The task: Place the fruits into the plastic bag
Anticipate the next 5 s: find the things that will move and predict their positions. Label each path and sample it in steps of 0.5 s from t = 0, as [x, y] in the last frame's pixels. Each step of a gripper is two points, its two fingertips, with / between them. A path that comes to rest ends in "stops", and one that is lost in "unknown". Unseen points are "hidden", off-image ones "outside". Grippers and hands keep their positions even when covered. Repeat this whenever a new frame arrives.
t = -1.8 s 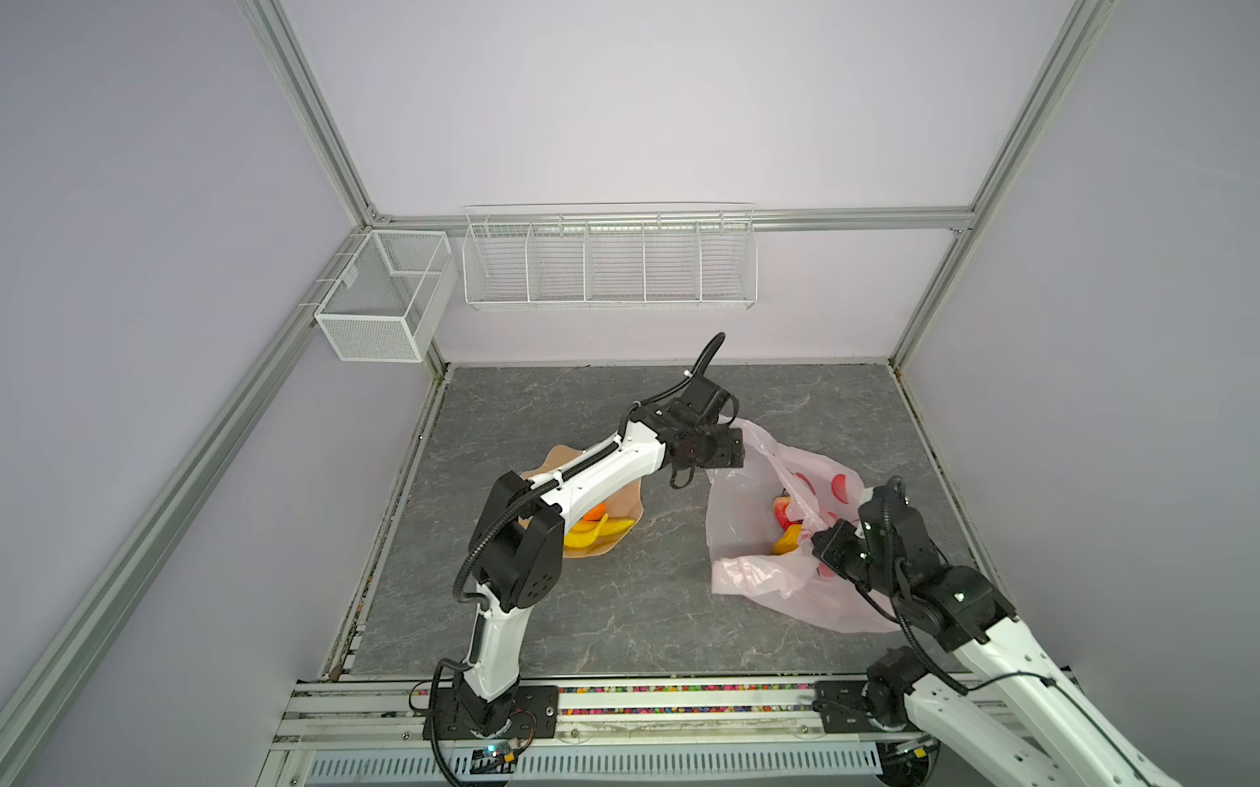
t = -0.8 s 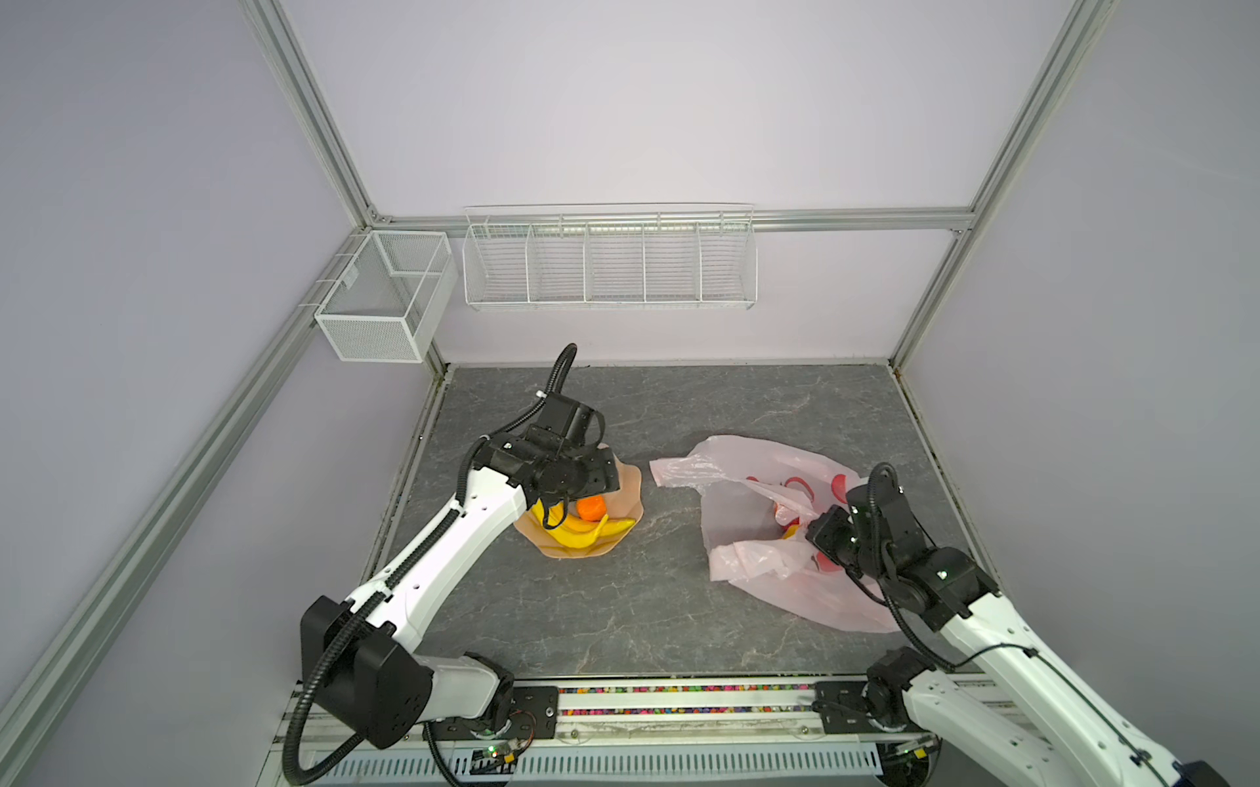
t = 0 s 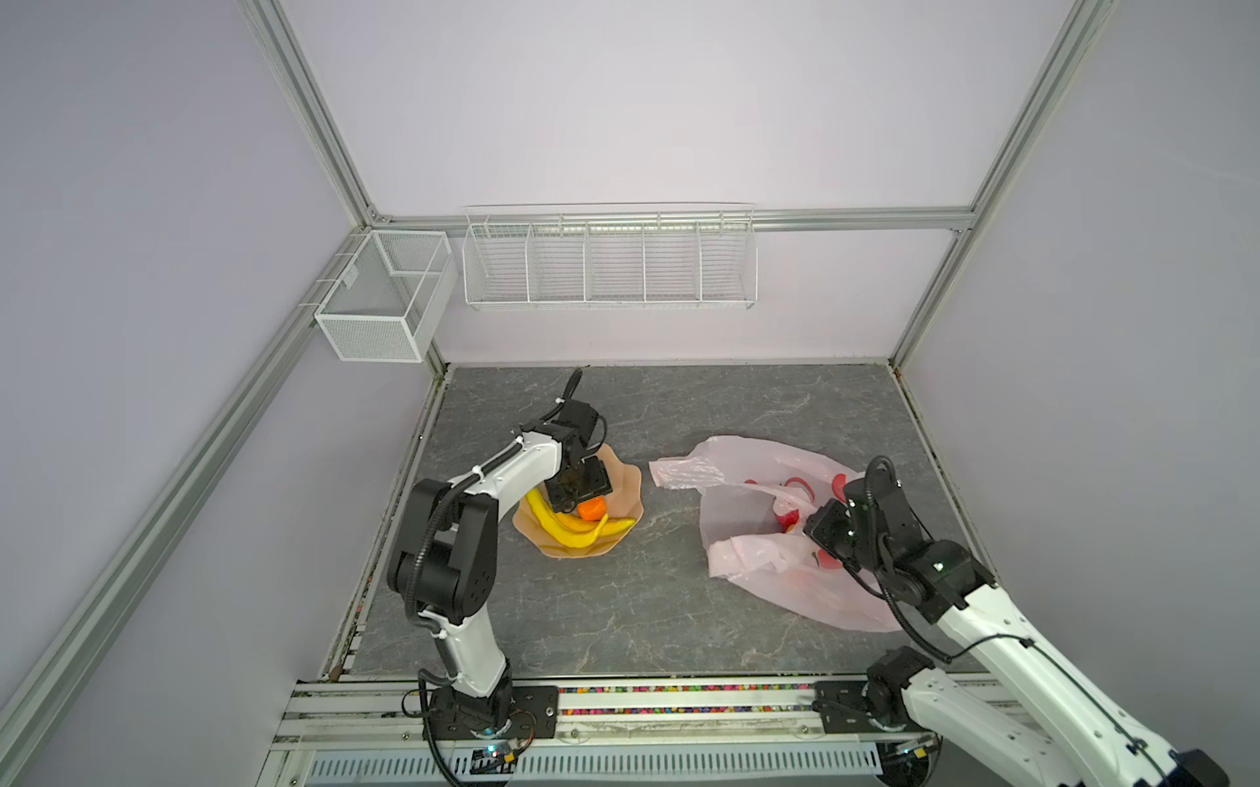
orange: [593, 508] [598, 505] [622, 483] [665, 489] [717, 519] hidden [784, 515] [782, 515] [773, 514] [757, 505] [748, 502]
left gripper: [604, 496]/[581, 514] [607, 494]/[586, 511] [627, 470]/[612, 493] [668, 473]/[656, 503] [721, 503]/[707, 534] [751, 521]/[741, 550] [785, 509]/[777, 534] [786, 504]/[778, 533] [772, 503]/[763, 536] [727, 512]/[713, 540] [660, 501]/[644, 524]

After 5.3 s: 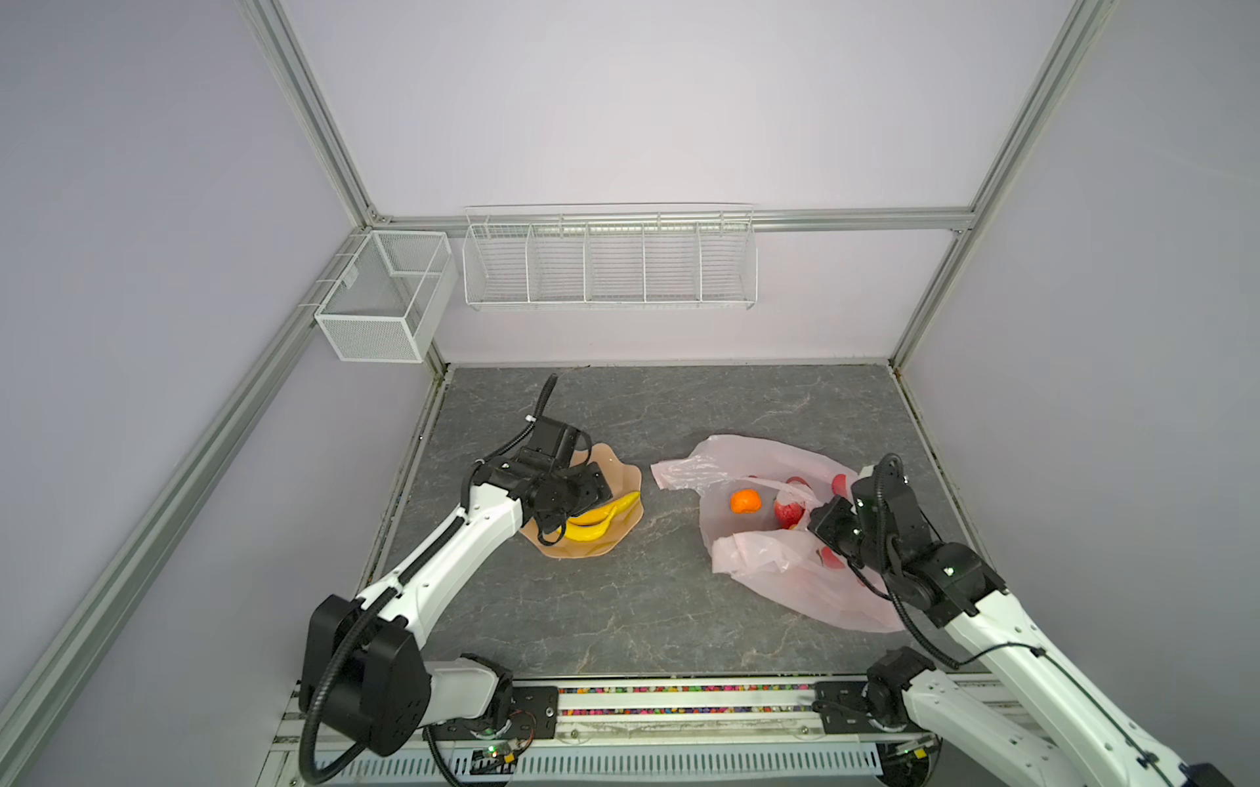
dark purple fruit: hidden hidden [577, 492] [584, 487] [615, 478] [657, 509] [701, 509] [744, 507] [773, 515] stops
left gripper: [606, 484]/[589, 506] [604, 486]/[576, 501] [601, 492]/[561, 498] [599, 485]/[572, 493] [626, 467]/[610, 490] [667, 495]/[656, 525] [711, 494]/[701, 525] [755, 494]/[746, 522] [782, 504]/[774, 530] [779, 502]/[771, 531] [764, 498]/[756, 531]

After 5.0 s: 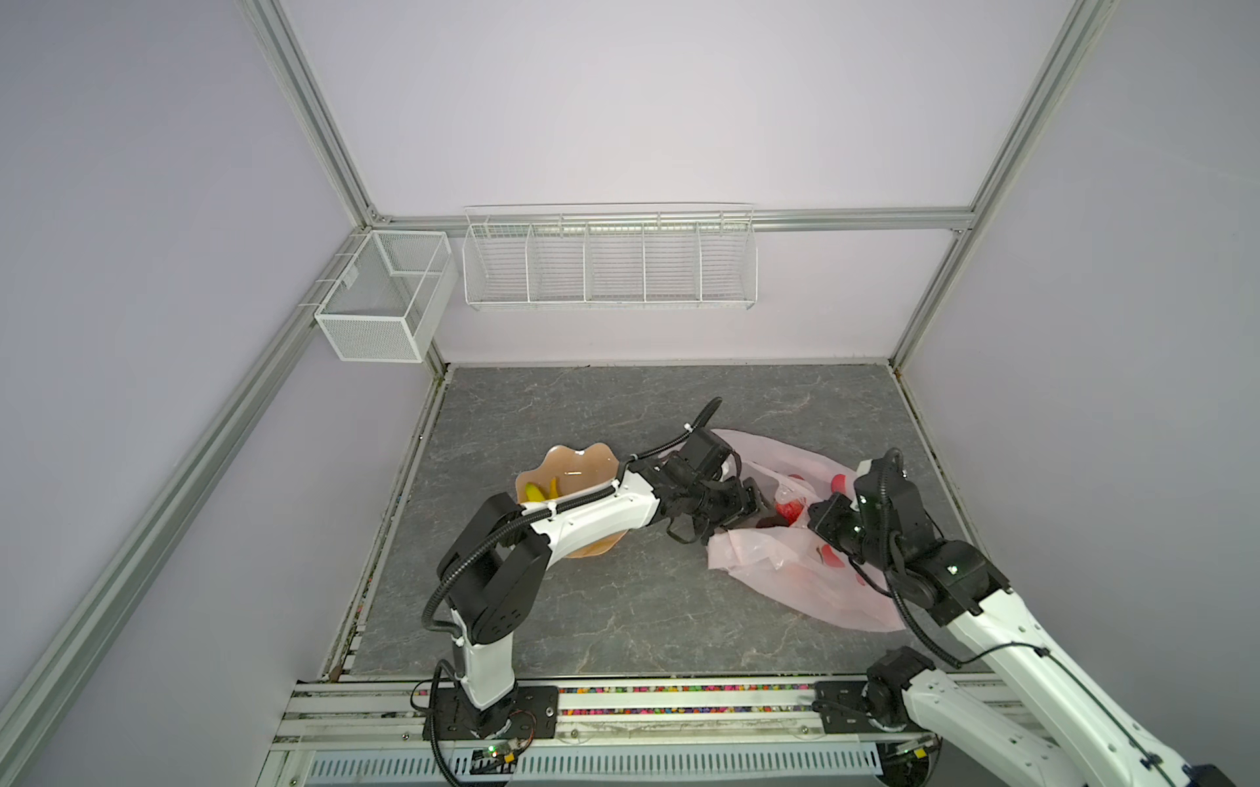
yellow banana: [565, 519] [565, 519] [565, 519] [565, 519] [565, 515] [565, 511] [566, 494] [584, 480] [642, 482] [702, 489] [734, 504]
left gripper: [764, 498]/[756, 531] [687, 496]/[677, 523] [636, 501]/[620, 530] [585, 507]/[563, 536] [574, 504]/[553, 531] [573, 500]/[554, 524] [572, 486]/[555, 505] [590, 477]/[574, 495] [646, 477]/[631, 495] [705, 482]/[691, 500] [739, 501]/[723, 519]

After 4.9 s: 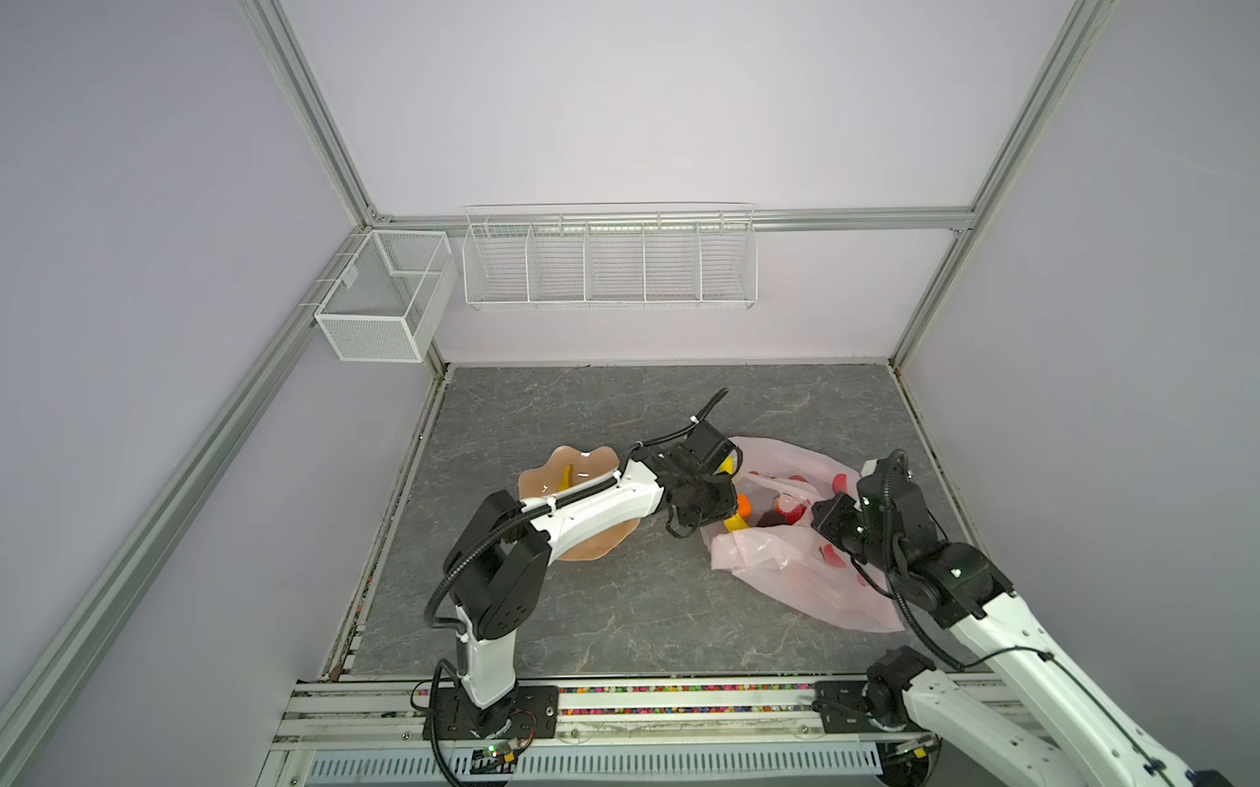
yellow banana: [730, 500] [745, 520] [743, 539] [736, 547] [768, 541] [774, 539] stops
left gripper: [736, 498]/[721, 515] [748, 514]/[730, 532] [743, 527]/[725, 545] [736, 533]/[719, 549] [770, 519]/[754, 539] [788, 514]/[769, 536] [782, 508]/[762, 531] [715, 494]/[699, 517] [635, 486]/[618, 512] [600, 496]/[579, 528] [596, 495]/[577, 520]

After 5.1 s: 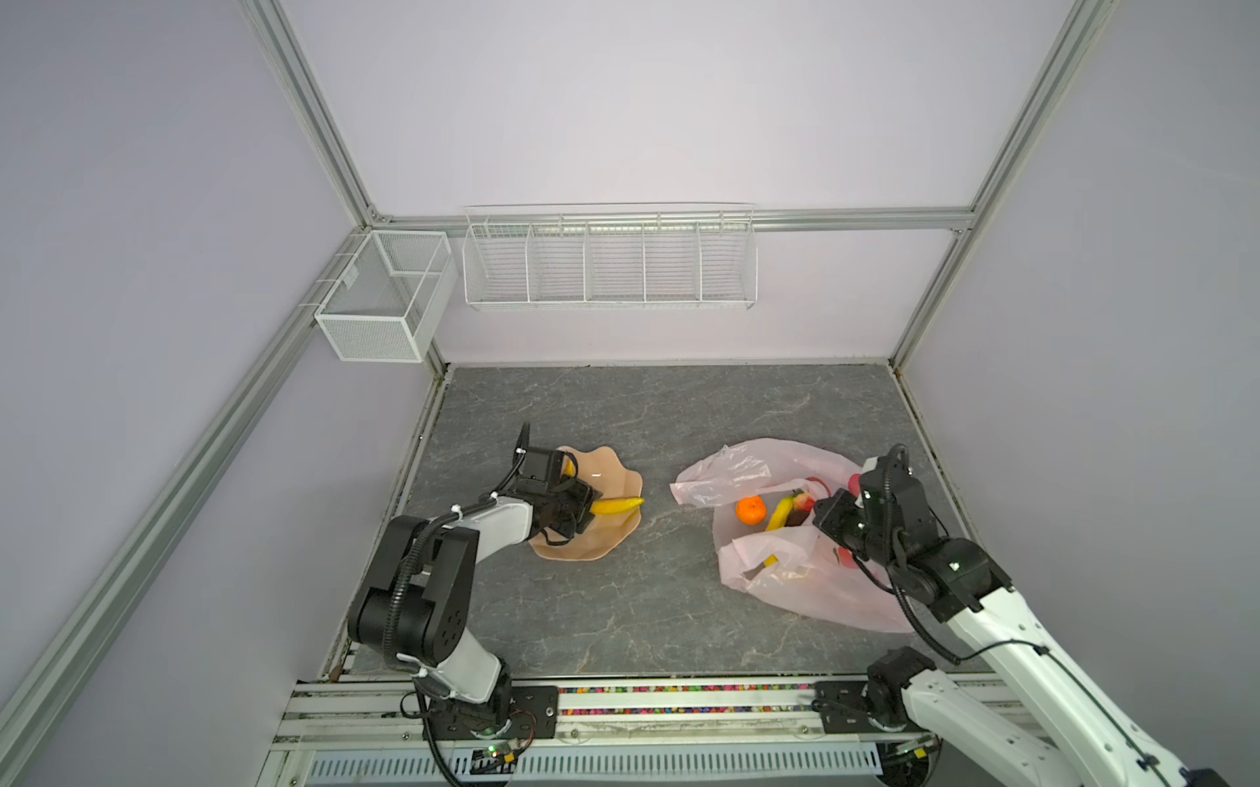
yellow banana: [593, 500] [614, 489] [674, 479] [730, 509] [766, 517] [785, 515] [772, 531] [774, 536] [795, 527] [810, 525] [811, 532]
left gripper: [596, 494]/[579, 517] [615, 485]/[600, 504] [675, 478]/[660, 495] [732, 511]/[717, 526] [768, 525]/[754, 541] [785, 522]/[771, 540] [770, 533]/[754, 549] [767, 532]/[751, 551] [792, 520]/[778, 540] [807, 513]/[796, 536] [805, 515]/[799, 544]

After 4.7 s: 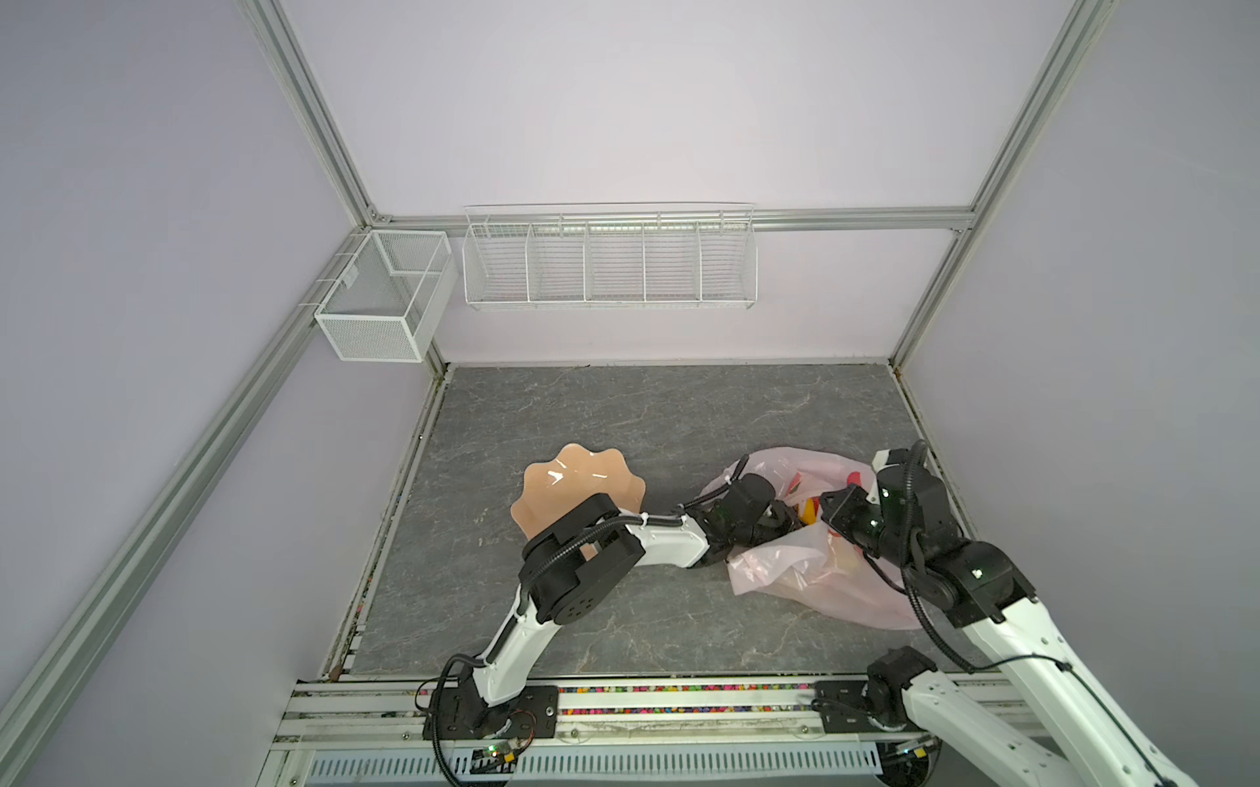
pink plastic bag: [815, 535] [813, 533] [812, 532] [811, 531] [805, 533] [809, 533] [808, 533] [807, 533] [805, 532] [799, 521] [776, 470]
orange: hidden hidden [752, 519] [747, 519] [746, 519] [746, 519] [746, 519] [746, 519] [746, 519] [743, 512] [729, 474]
yellow banana: hidden hidden [778, 545] [778, 545] [778, 545] [778, 545] [778, 545] [777, 545] [776, 544] [771, 537] [747, 506]
yellow banana: [811, 527] [811, 535] [789, 532] [784, 533] [785, 535] [785, 535] [785, 535] [785, 535] [784, 534] [779, 526] [755, 487]
left gripper: [807, 512]/[797, 537] [803, 517]/[799, 549] [789, 496]/[773, 532] [761, 487]/[740, 520] [740, 480]/[736, 508] [721, 521]/[703, 545] [717, 513]/[698, 535] [714, 505]/[695, 527] [713, 504]/[694, 526] [707, 486]/[689, 507] [680, 399]/[671, 413]
right gripper: [819, 504]/[821, 512] [819, 502]/[821, 510] [821, 502]/[823, 510] [821, 502]/[823, 510] [821, 502]/[823, 510] [827, 504]/[829, 521] [818, 524]/[821, 539] [806, 544]/[810, 556] [778, 558]/[787, 572] [769, 549]/[780, 564] [835, 448]/[839, 460]

